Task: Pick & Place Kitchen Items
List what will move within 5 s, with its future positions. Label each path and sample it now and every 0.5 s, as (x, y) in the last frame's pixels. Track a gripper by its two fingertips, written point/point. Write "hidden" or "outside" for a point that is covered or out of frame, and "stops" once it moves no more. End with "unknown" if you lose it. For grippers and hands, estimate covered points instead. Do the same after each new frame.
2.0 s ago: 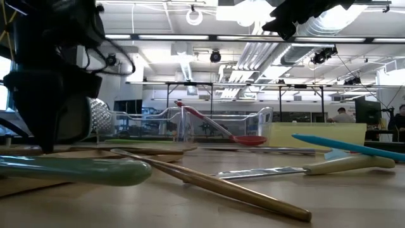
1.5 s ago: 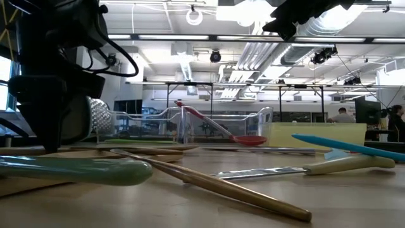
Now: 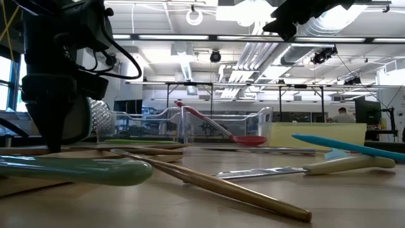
wooden spatula: (100, 149) (92, 145) (81, 121) (109, 72) (143, 60) (174, 76) (201, 90) (208, 99) (215, 109) (220, 117) (221, 124)
robot's left gripper: (45, 156)/(45, 157) (43, 145)/(41, 145) (51, 124)/(51, 125) (85, 68)/(85, 68) (114, 56)/(113, 57) (150, 60)/(148, 61) (177, 79)/(174, 80) (188, 89)/(186, 90) (191, 100)/(189, 102) (193, 100)/(188, 104) (191, 85)/(185, 91)
robot's right gripper: (270, 18)/(264, 30) (270, 18)/(264, 30) (270, 18)/(264, 30) (270, 17)/(264, 29) outside/(263, 2) outside/(262, 4) outside/(261, 9) outside/(261, 12) stops

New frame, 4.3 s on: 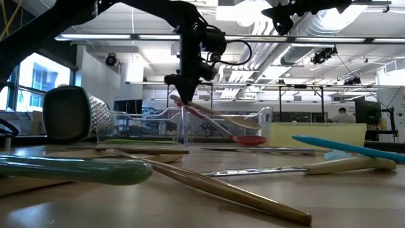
wooden spatula: (219, 115) (220, 121) (221, 126) stops
teal silicone spatula: (338, 155) (338, 155) (338, 155) (338, 155) (338, 155) (338, 155) (338, 155) (338, 155) (333, 155) (326, 153) (314, 144)
robot's left gripper: (190, 101)/(187, 103) (193, 97)/(188, 102) (193, 65)/(187, 72) (173, 29)/(174, 23) outside outside outside outside outside outside outside
robot's right gripper: outside/(261, 12) outside/(262, 14) outside/(264, 16) (275, 6)/(268, 22) (313, 37)/(301, 52) (334, 92)/(316, 91) (348, 132)/(325, 128) (345, 147)/(321, 140) (353, 156)/(328, 151) (352, 158)/(347, 157) (341, 146)/(338, 145)

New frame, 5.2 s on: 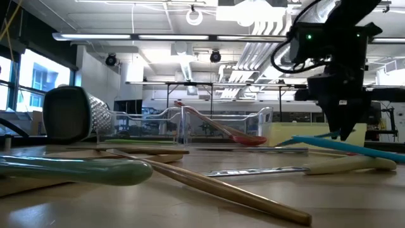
teal silicone spatula: (308, 139) (285, 80) (258, 24) hidden hidden hidden hidden hidden hidden hidden hidden
robot's right gripper: (341, 138)/(338, 138) (318, 94)/(314, 94) (264, 33)/(262, 33) outside outside outside outside outside outside outside outside

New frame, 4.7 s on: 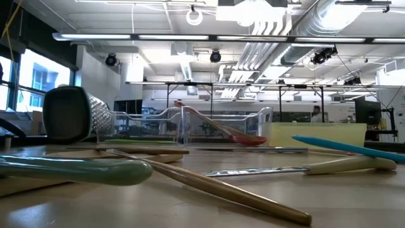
teal silicone spatula: hidden hidden (181, 3) (167, 6) (159, 24) (154, 61) (149, 86) (146, 93) (147, 93) (147, 98) (144, 108)
robot's left gripper: outside outside outside outside (157, 28)/(157, 28) (152, 65)/(152, 65) (145, 95)/(146, 95) (143, 97)/(143, 97) (145, 97)/(145, 97) (148, 99)/(148, 99) (139, 120)/(139, 120)
robot's right gripper: outside outside outside outside/(310, 2) outside outside outside (299, 1)/(299, 5) (296, 5)/(295, 9) stops

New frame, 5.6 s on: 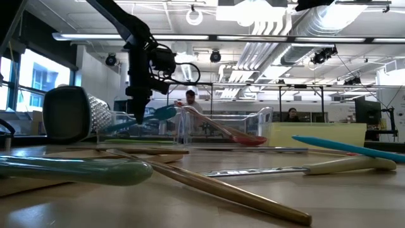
teal silicone spatula: (142, 120) (144, 120) (144, 128) (143, 136) stops
robot's left gripper: (143, 123)/(142, 123) (145, 123)/(145, 123) (146, 123)/(146, 123) (152, 105)/(153, 106) (153, 83)/(155, 77) (146, 62)/(145, 50) (120, 52)/(108, 42) (69, 71)/(51, 65) (81, 122)/(64, 124) (86, 127)/(68, 128) (83, 140)/(65, 143)
robot's right gripper: (298, 5)/(297, 11) (299, 4)/(297, 11) (298, 5)/(296, 12) (296, 6)/(294, 13) (296, 5)/(293, 12) outside/(289, 6) outside outside outside outside outside

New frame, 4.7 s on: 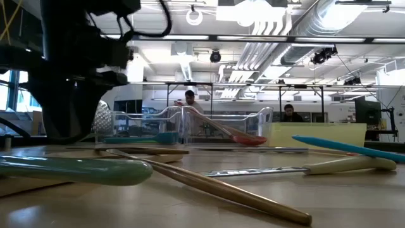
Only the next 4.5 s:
gold knife: (132, 151) (132, 151) (132, 151) (132, 151) (132, 150) (133, 150) (134, 147) (120, 135) hidden hidden
robot's left gripper: (87, 132)/(69, 134) (82, 144)/(63, 147) (88, 144)/(71, 148) (86, 146)/(68, 149) (86, 155)/(68, 159) (76, 161)/(71, 162) (70, 162)/(65, 163) (69, 132)/(64, 132) (125, 57)/(122, 55) outside

